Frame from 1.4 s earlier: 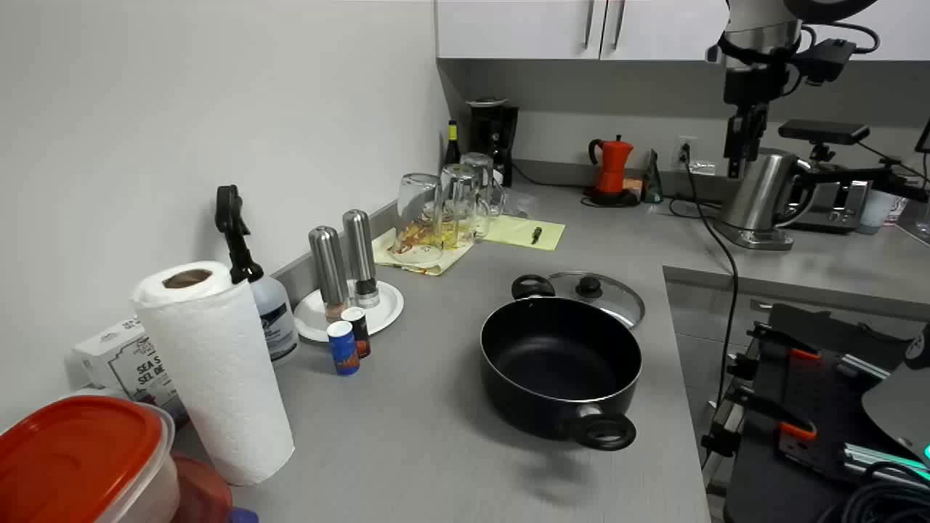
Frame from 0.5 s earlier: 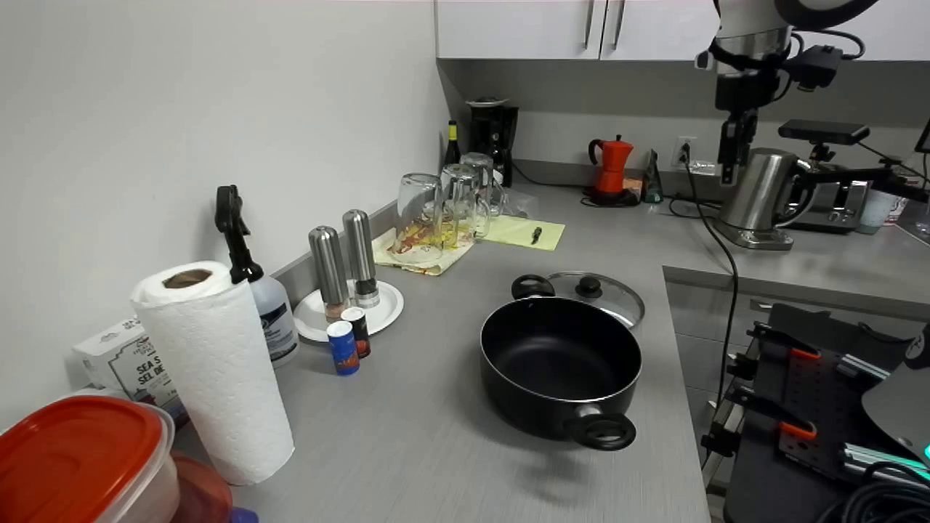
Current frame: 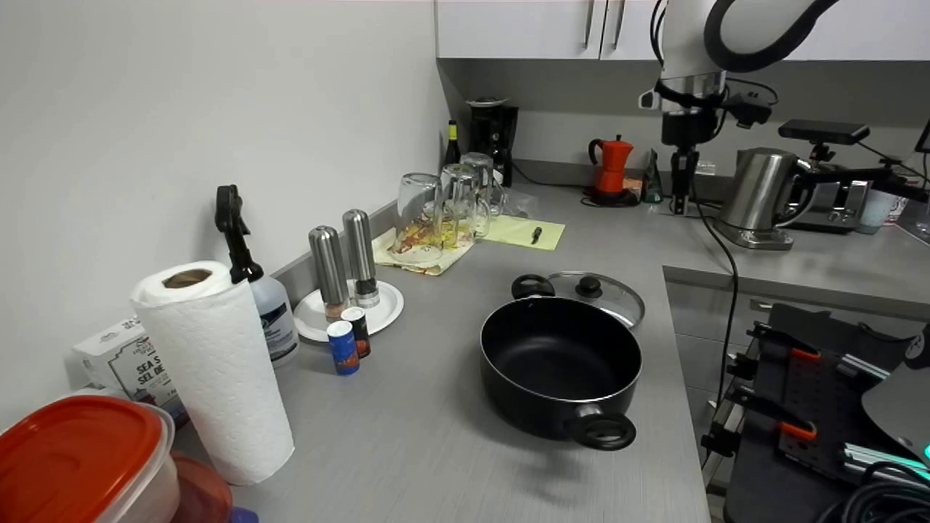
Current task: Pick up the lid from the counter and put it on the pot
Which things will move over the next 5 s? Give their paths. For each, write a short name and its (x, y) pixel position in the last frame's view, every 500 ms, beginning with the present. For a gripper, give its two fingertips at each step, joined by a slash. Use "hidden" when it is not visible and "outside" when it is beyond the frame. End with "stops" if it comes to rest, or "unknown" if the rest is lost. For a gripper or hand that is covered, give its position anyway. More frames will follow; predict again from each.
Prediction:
glass lid with black knob: (593, 301) (593, 301) (593, 301) (593, 301) (593, 301) (593, 301) (593, 301) (593, 301) (590, 301) (589, 288) (596, 250)
gripper: (684, 198)/(679, 215) (648, 227)/(645, 240) (621, 250)/(616, 261) (602, 262)/(597, 274) (592, 269)/(588, 282) (592, 272)/(588, 285) (593, 276)/(589, 290) (593, 281)/(590, 292) (590, 282)/(588, 289) (592, 269)/(590, 276) (600, 231)/(599, 238)

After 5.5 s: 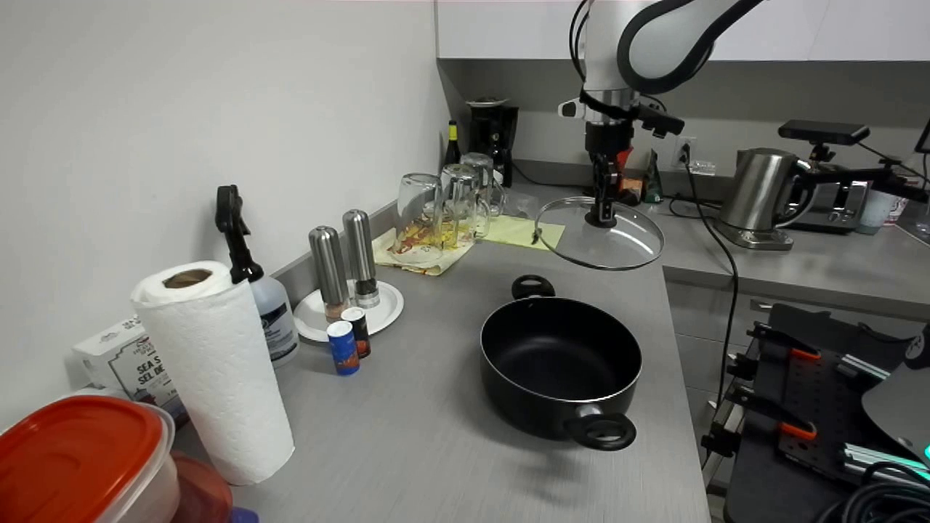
glass lid with black knob: (599, 232) (589, 252) (574, 279) (567, 303) (564, 320) (561, 336) (561, 340) stops
gripper: (601, 210)/(605, 219) (586, 223)/(596, 235) (568, 250)/(581, 262) (558, 273)/(573, 285) (554, 293)/(571, 306) (551, 303)/(570, 316) (550, 307)/(570, 320) (551, 309)/(571, 322) (550, 310)/(571, 323) stops

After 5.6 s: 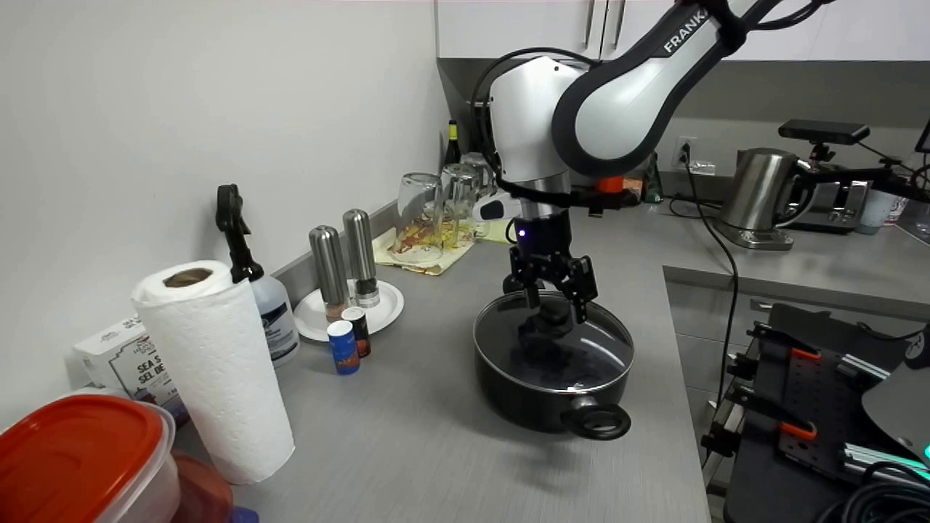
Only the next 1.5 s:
gripper: (535, 305)/(576, 322) (530, 298)/(570, 315) (529, 263)/(566, 281) (543, 244)/(579, 262)

